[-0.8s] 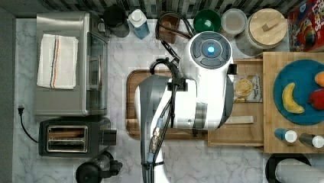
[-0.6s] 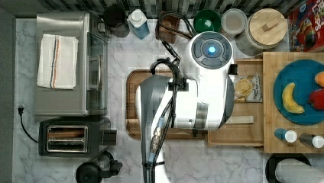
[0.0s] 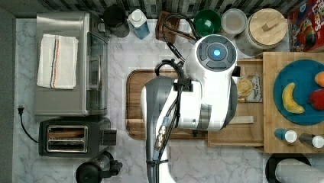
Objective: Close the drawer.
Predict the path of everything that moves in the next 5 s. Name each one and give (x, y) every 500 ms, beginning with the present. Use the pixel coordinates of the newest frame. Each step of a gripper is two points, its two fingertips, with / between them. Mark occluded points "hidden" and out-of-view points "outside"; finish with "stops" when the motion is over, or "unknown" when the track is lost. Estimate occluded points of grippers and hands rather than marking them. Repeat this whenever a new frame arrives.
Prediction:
wooden drawer with black handle: (234, 102) (234, 102) (234, 102) (234, 102) (234, 102) (234, 102) (234, 102) (237, 102) (247, 102) (260, 102) (274, 102)
bag of chips: (240, 90) (240, 90) (240, 90) (240, 90) (240, 90) (240, 90) (240, 90) (242, 90) (251, 90) hidden hidden
small pale wooden block: (239, 120) (239, 120) (239, 120) (239, 120) (239, 120) (239, 120) (239, 120) (241, 120) (250, 120) hidden hidden
gripper: (193, 85)/(188, 80) (195, 96)/(177, 84) (181, 95)/(161, 89) (170, 91)/(163, 90) (172, 84)/(168, 84) (177, 93)/(173, 93) (181, 101)/(177, 102) (193, 94)/(188, 94) (203, 94)/(199, 94) (218, 89)/(214, 90) (242, 89)/(238, 90)

